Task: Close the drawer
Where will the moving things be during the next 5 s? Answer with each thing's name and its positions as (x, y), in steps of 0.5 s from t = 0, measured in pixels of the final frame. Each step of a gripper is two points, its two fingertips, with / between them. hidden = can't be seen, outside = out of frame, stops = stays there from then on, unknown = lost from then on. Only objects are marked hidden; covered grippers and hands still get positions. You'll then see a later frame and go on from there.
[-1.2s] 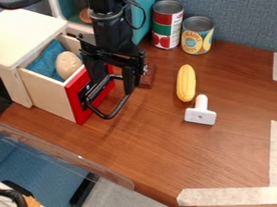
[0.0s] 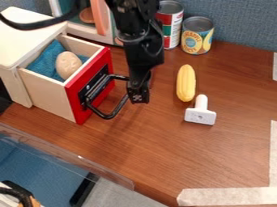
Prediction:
red-front wooden drawer: (66, 76) (66, 76) (66, 76) (61, 74) (53, 72) (45, 69) (35, 65) (25, 61) stops
black robot gripper: (138, 79)/(140, 102) (147, 85)/(139, 110) (147, 92)/(136, 117) (141, 94)/(130, 120) (131, 92)/(120, 117) (121, 91)/(109, 115) (109, 87)/(97, 111) (95, 84)/(83, 107) (92, 84)/(80, 107) (117, 88)/(109, 113) (132, 89)/(127, 117)

